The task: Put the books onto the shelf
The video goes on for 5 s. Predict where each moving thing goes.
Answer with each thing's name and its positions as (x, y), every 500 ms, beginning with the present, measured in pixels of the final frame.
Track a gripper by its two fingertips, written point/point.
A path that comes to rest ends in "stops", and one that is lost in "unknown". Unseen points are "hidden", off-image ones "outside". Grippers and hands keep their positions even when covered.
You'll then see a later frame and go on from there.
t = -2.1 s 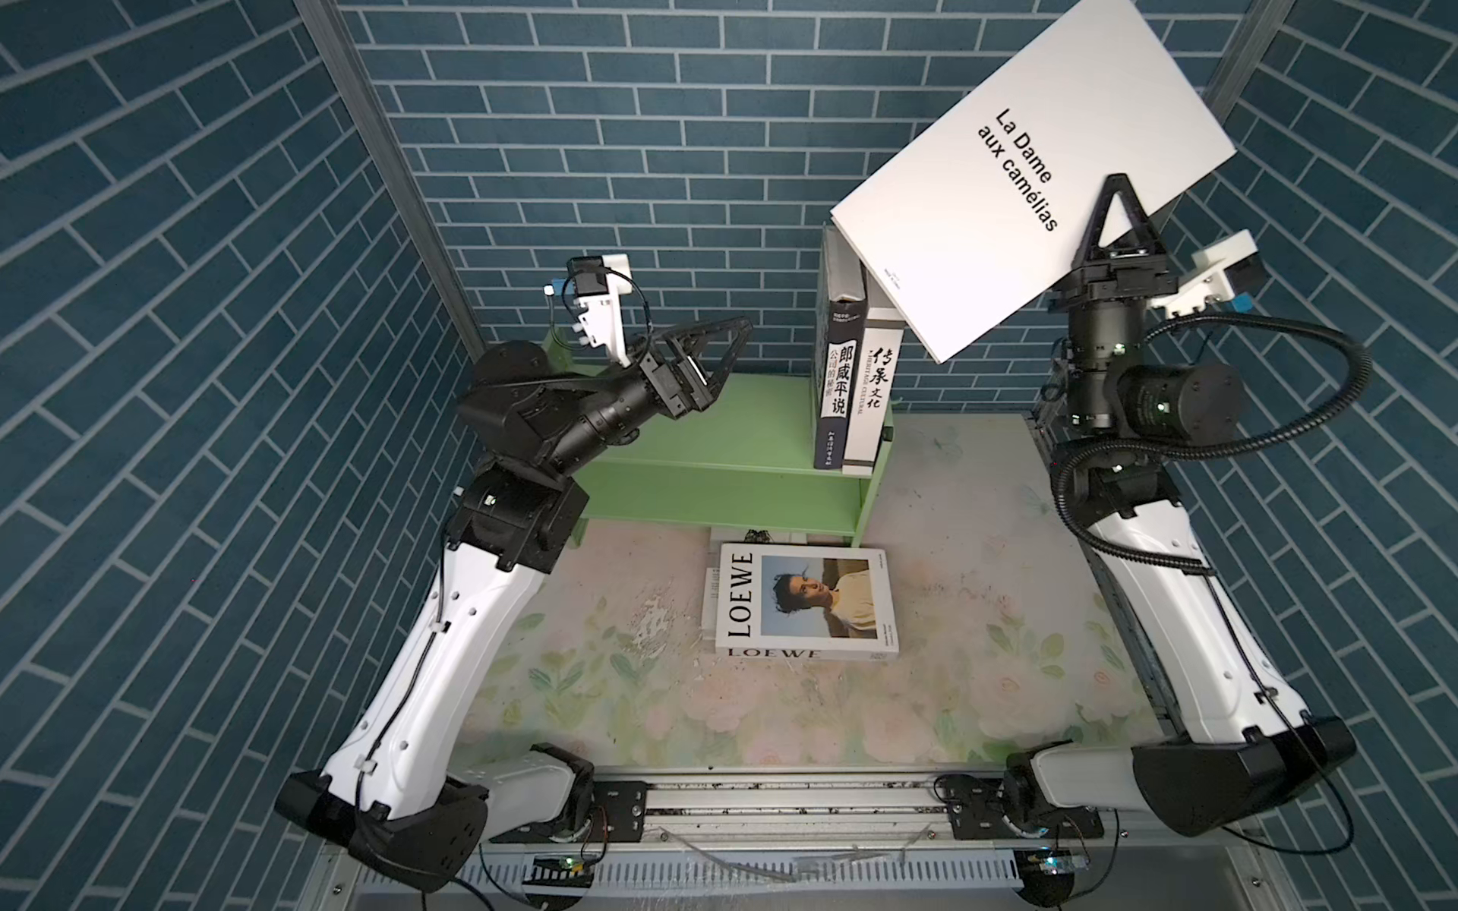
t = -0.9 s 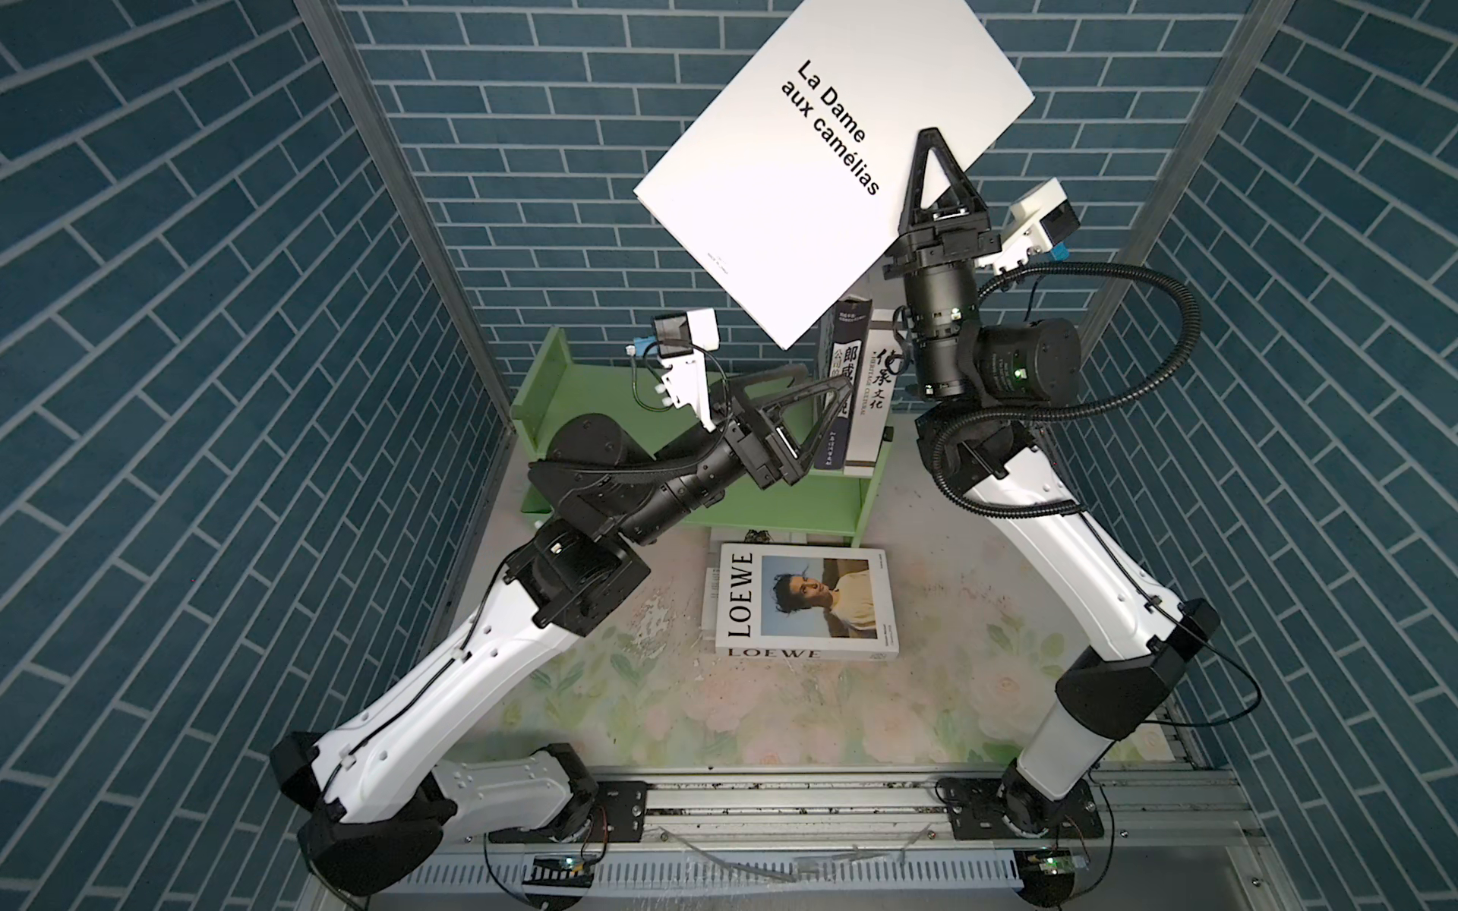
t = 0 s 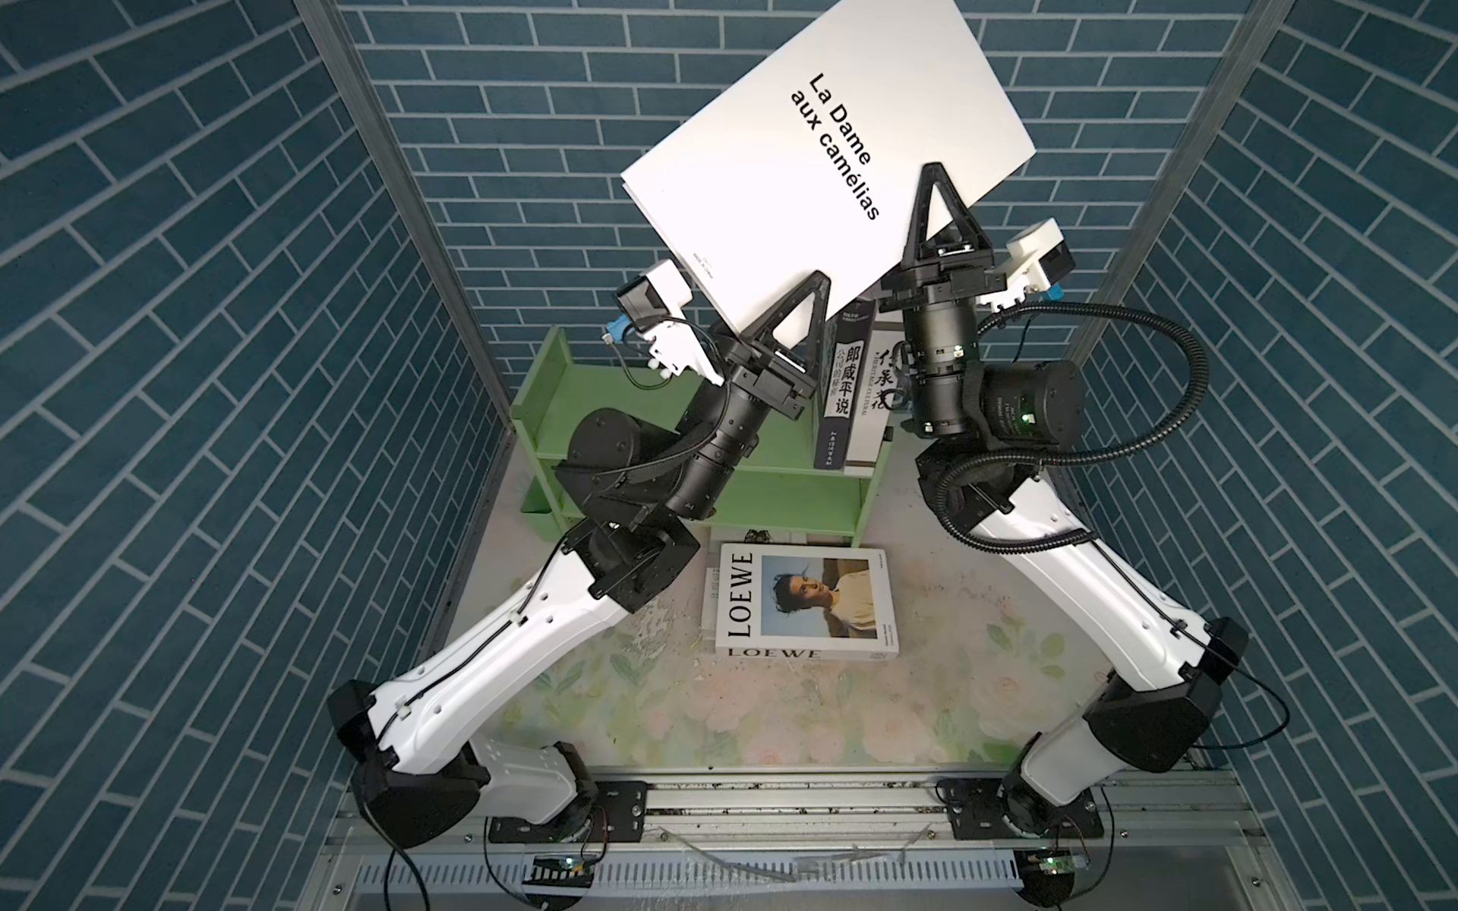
white La Dame aux camélias book: (829, 157) (820, 173) (440, 158) (473, 309) (605, 466) (703, 512) (728, 521) (731, 520) (729, 527) (724, 507) (702, 459)
robot's left gripper: (795, 277)/(823, 277) (775, 279)/(789, 279) (463, 272)/(469, 265) (484, 444)/(497, 439) (584, 512)/(598, 507) (658, 554)/(671, 552) (681, 557)/(693, 554) (682, 553)/(697, 550) (661, 558)/(686, 552) (650, 536)/(694, 526) (598, 489)/(662, 469)
robot's right gripper: (930, 167)/(915, 177) (933, 174)/(909, 201) (964, 250)/(981, 262) (822, 394)/(854, 366) (791, 516)/(816, 507) (807, 567)/(819, 579) (814, 555)/(808, 571) (812, 554)/(803, 567) (820, 550)/(811, 559) (819, 529)/(811, 537) (801, 480)/(791, 488)

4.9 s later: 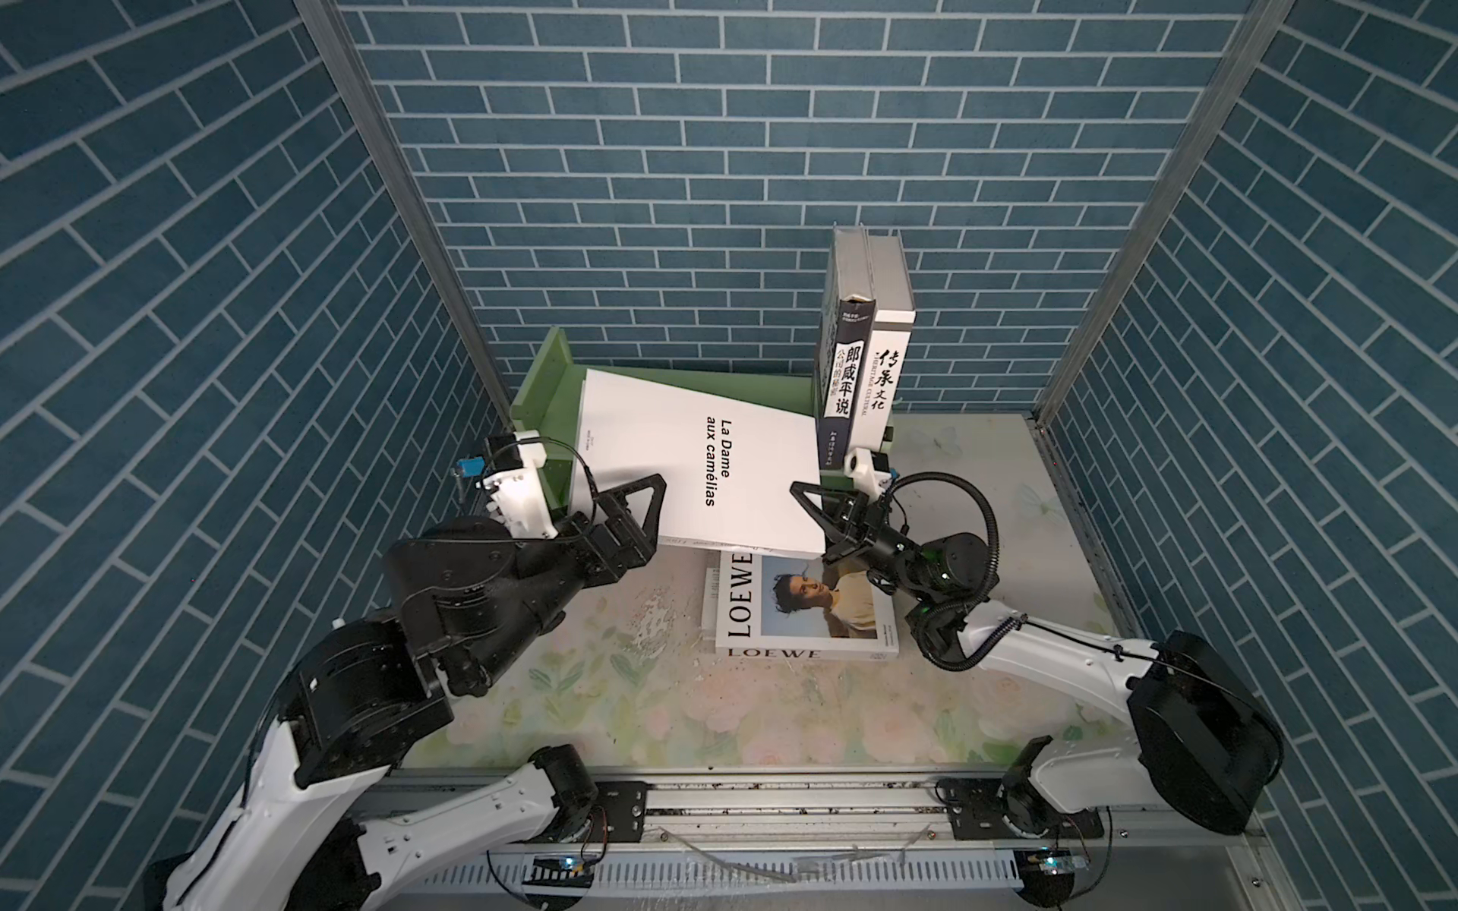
white La Dame aux camélias book: (697, 465) (720, 437) (713, 428) (715, 428) (711, 425) (712, 421) (717, 418) (714, 406) (697, 427) (711, 393) (735, 372)
robot's left gripper: (608, 499)/(667, 480) (546, 496)/(608, 468) (710, 544)/(755, 523) (712, 512)/(754, 494) (712, 479)/(742, 468) (710, 476)/(732, 469) (714, 469)/(734, 464) (706, 456)/(725, 453) (631, 429)/(647, 427) (687, 397)/(706, 399) (733, 346)/(752, 348)
robot's right gripper: (795, 485)/(786, 493) (814, 468)/(805, 475) (806, 459)/(797, 467) (812, 456)/(802, 463) (807, 454)/(798, 461) (808, 454)/(798, 461) (812, 451)/(802, 458) (823, 443)/(794, 461) (818, 438)/(806, 464) (833, 461)/(837, 485) (900, 465)/(911, 485)

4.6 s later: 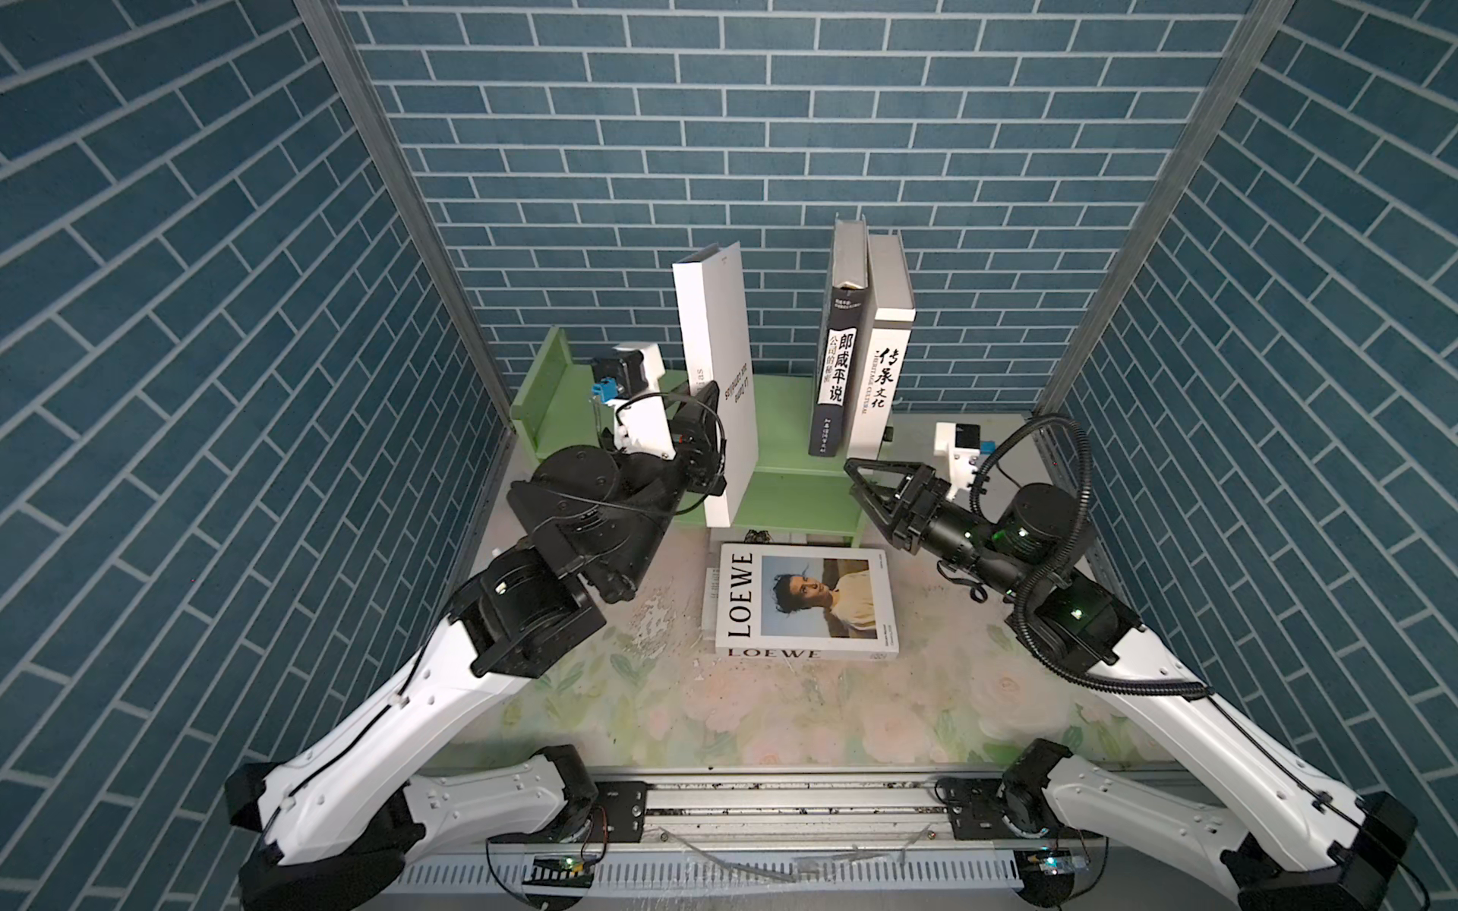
white La Dame aux camélias book: (715, 383) (740, 369) (764, 355) (788, 342) (816, 342) stops
robot's left gripper: (697, 384)/(717, 386) (735, 342)/(754, 344) (753, 353)/(770, 356) (772, 366)/(788, 371) (801, 381)/(825, 391) (807, 381)/(849, 401) (791, 393)/(850, 418) (767, 384)/(833, 408) (666, 512)/(725, 503) (691, 619)/(744, 603) (718, 618)/(768, 600)
robot's right gripper: (849, 463)/(853, 485) (904, 464)/(917, 486) (913, 459)/(935, 490) (904, 458)/(929, 494) (918, 453)/(941, 491) (922, 451)/(940, 492) (918, 449)/(933, 488) (925, 448)/(937, 485) (916, 508)/(947, 541) (884, 601)/(918, 635) (869, 612)/(899, 645)

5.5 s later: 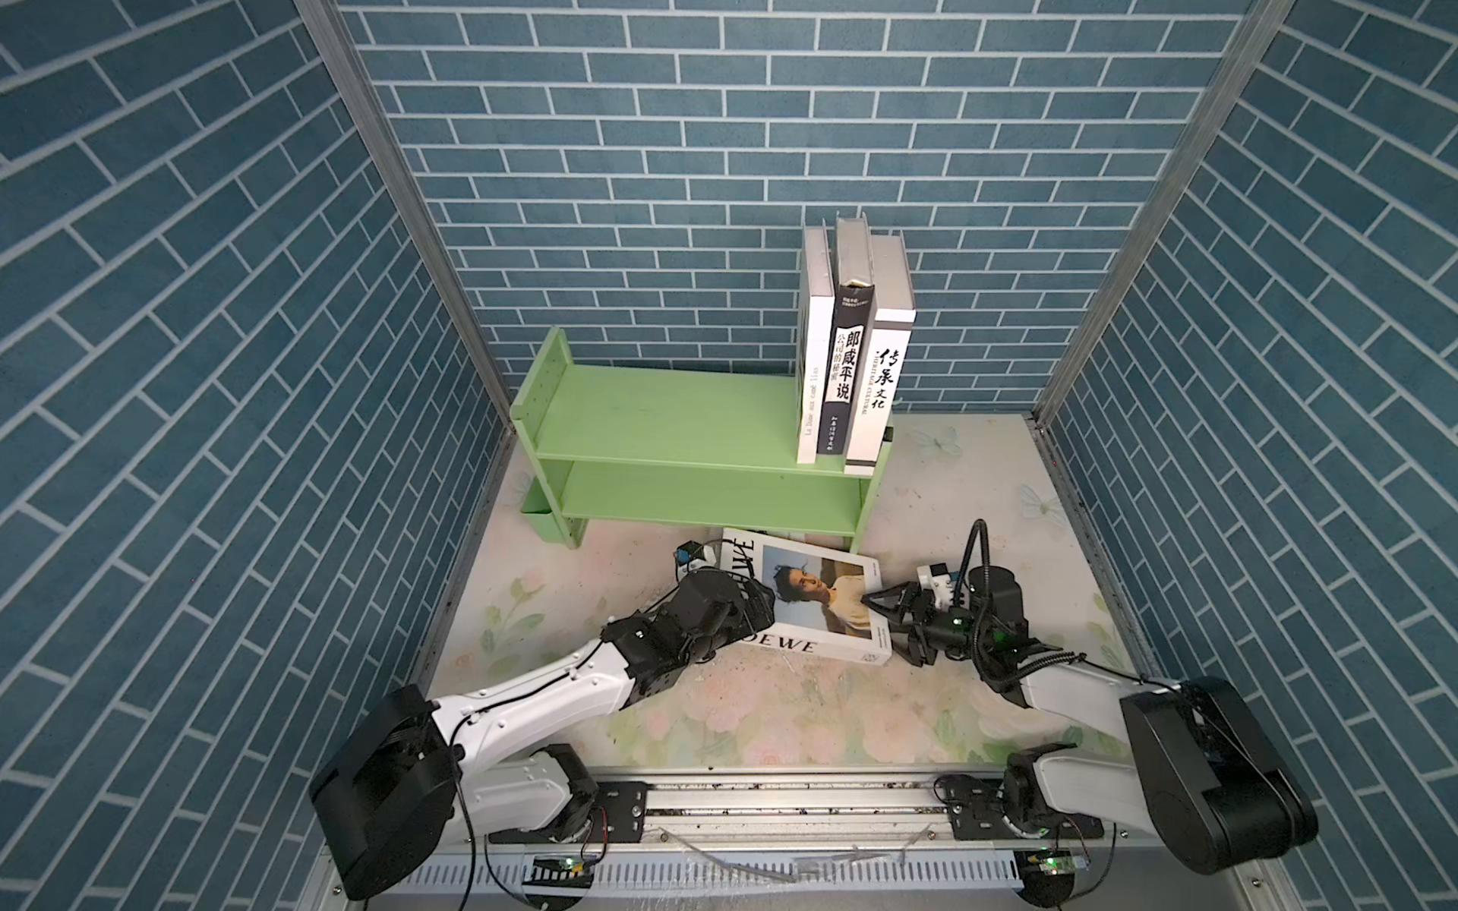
LOEWE book with portrait cover: (802, 597) (813, 590) (811, 583) (809, 587) (799, 586) (788, 585) (697, 525) (688, 403) (728, 331) (763, 321) (773, 338)
robot's left gripper: (726, 615)/(773, 595) (740, 589)/(772, 573) (731, 563)/(748, 552) (741, 587)/(777, 565) (739, 583)/(758, 567) (720, 582)/(738, 567) (616, 545)/(639, 531) (623, 403)/(661, 411) (678, 308)/(716, 314) (726, 313)/(761, 316) (740, 325)/(772, 326)
robot's right gripper: (862, 599)/(872, 630) (874, 596)/(881, 625) (871, 600)/(879, 629) (865, 603)/(874, 632) (860, 608)/(870, 636) (860, 591)/(870, 622) (861, 536)/(870, 565) (865, 513)/(876, 542) (871, 516)/(886, 546) (883, 517)/(900, 547) (890, 523)/(908, 554)

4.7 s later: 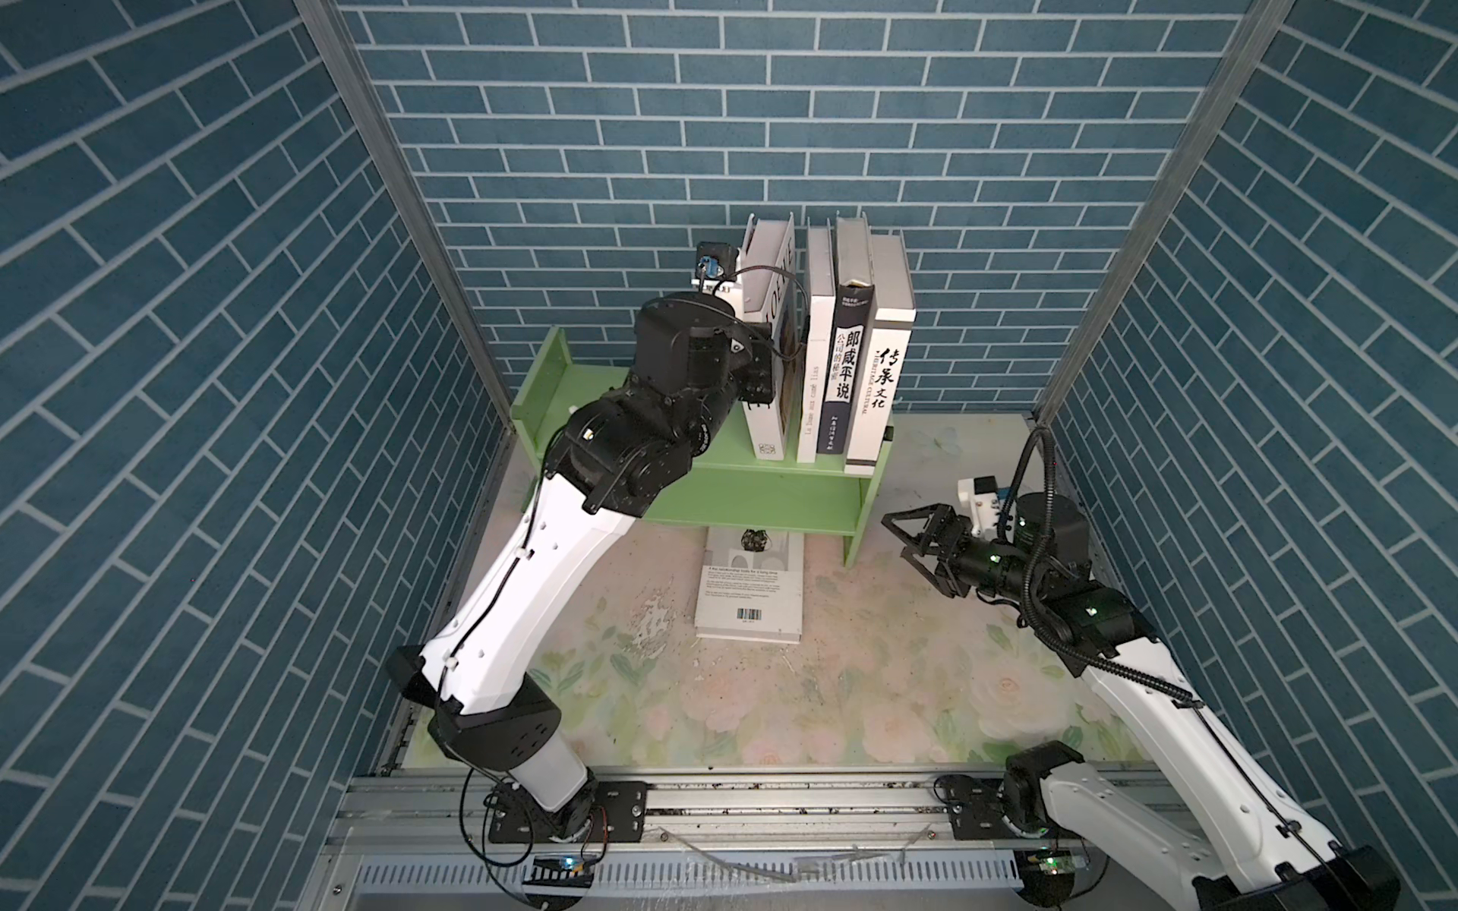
robot's left gripper: (737, 325)/(769, 329) (745, 322)/(777, 323) (759, 326)/(795, 330) (786, 330)/(837, 337) (751, 338)/(822, 349) (690, 337)/(763, 339) (671, 347)/(735, 333) (691, 351)/(747, 336) (716, 344)/(767, 330) (712, 348)/(765, 334) (689, 353)/(746, 338)
robot's right gripper: (886, 519)/(903, 550) (891, 525)/(909, 556) (891, 534)/(909, 565) (893, 543)/(911, 574) (892, 546)/(911, 578) (890, 547)/(909, 579) (884, 547)/(904, 580) (889, 545)/(910, 579) stops

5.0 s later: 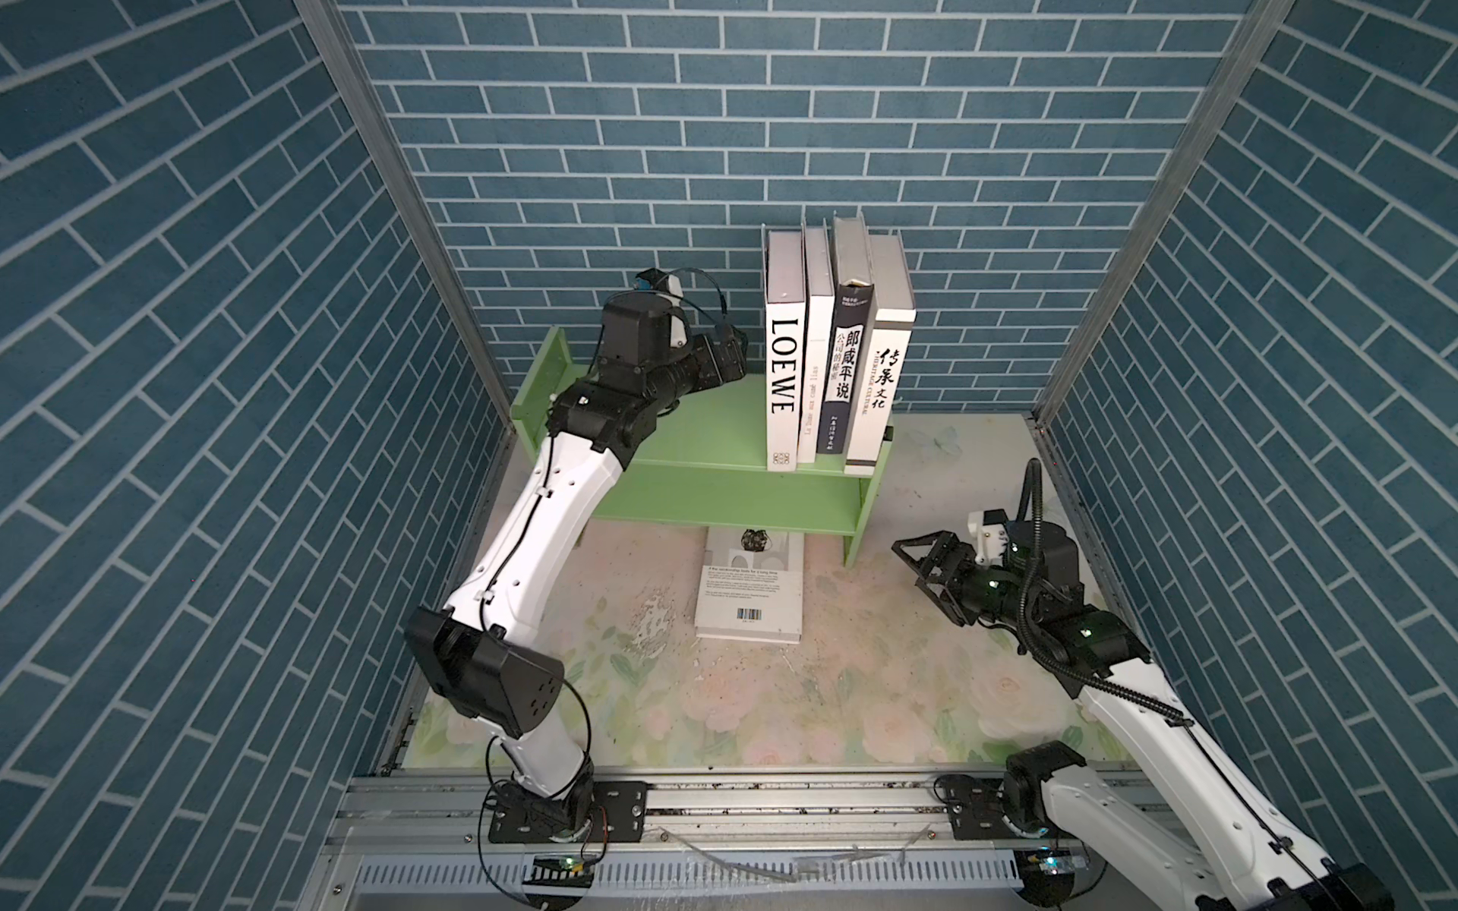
white and grey Lover book: (752, 581) (752, 581) (752, 581) (752, 581) (751, 581) (747, 581) (736, 594) (735, 584) (740, 558) (706, 596) (686, 619)
robot's left gripper: (686, 353)/(744, 338) (616, 463)/(678, 442) (630, 625)/(685, 598) (661, 626)/(711, 602) (679, 620)/(727, 599) (694, 616)/(738, 597) (689, 639)/(736, 616) (688, 636)/(739, 605) (722, 532)/(770, 505) (757, 501)/(800, 476) (725, 525)/(774, 504)
robot's right gripper: (896, 546)/(917, 579) (870, 560)/(893, 591) (831, 586)/(860, 612) (788, 598)/(822, 621) (779, 598)/(811, 620) (761, 602)/(794, 620) (759, 616)/(796, 631) (760, 576)/(795, 591) (778, 586)/(820, 600) (763, 568)/(801, 579) (762, 571)/(800, 578)

